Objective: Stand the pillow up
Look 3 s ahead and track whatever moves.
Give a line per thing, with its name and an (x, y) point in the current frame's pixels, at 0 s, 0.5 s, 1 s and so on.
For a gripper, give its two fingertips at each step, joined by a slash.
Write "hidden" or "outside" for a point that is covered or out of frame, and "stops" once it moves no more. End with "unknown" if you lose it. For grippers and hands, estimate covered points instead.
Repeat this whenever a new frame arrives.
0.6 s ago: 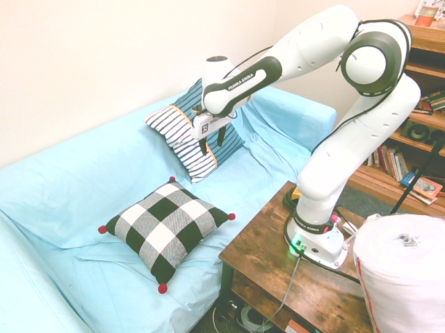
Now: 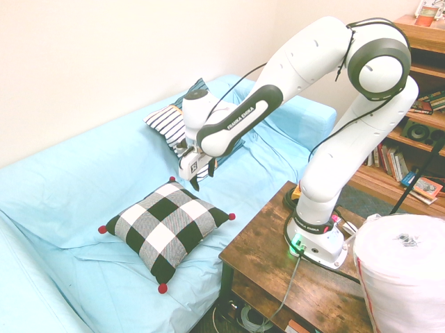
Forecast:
black and white checkered pillow: (165, 228) (165, 228) (165, 228) (164, 226) (151, 212) (129, 192) (117, 185)
robot gripper: (197, 191)/(211, 177) (197, 242)/(210, 224) (195, 257)/(209, 239) (189, 258)/(205, 242) (165, 229)/(181, 215) (129, 189)/(147, 178) (110, 171)/(129, 161)

